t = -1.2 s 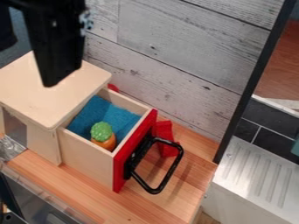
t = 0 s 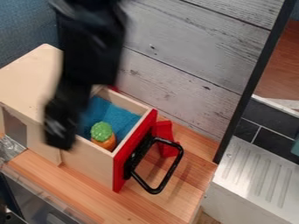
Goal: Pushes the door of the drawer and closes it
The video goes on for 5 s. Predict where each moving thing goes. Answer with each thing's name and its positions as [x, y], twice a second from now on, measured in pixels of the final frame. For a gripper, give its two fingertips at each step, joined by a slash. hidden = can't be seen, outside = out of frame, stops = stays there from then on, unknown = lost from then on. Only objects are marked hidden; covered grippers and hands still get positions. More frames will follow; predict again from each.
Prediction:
wooden drawer with red front: [112, 139] [112, 139] [112, 139] [112, 139] [112, 139] [112, 139] [112, 139] [111, 139] [97, 132] [79, 123] [65, 116]
black robot gripper: [54, 136]/[79, 105] [103, 181]/[126, 146] [126, 199]/[144, 161] [154, 199]/[163, 160] [169, 194]/[175, 156] [176, 196]/[182, 160] [178, 204]/[184, 169] [171, 203]/[176, 168] [156, 193]/[161, 159] [139, 180]/[144, 148] [125, 170]/[130, 139]

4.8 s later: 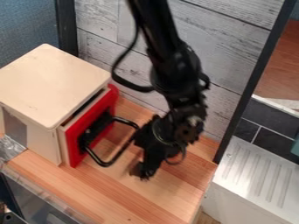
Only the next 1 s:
wooden drawer with red front: [68, 117] [61, 114] [60, 113]
black robot gripper: [129, 173]/[134, 142] [118, 165]/[125, 135] [99, 150]/[95, 121]

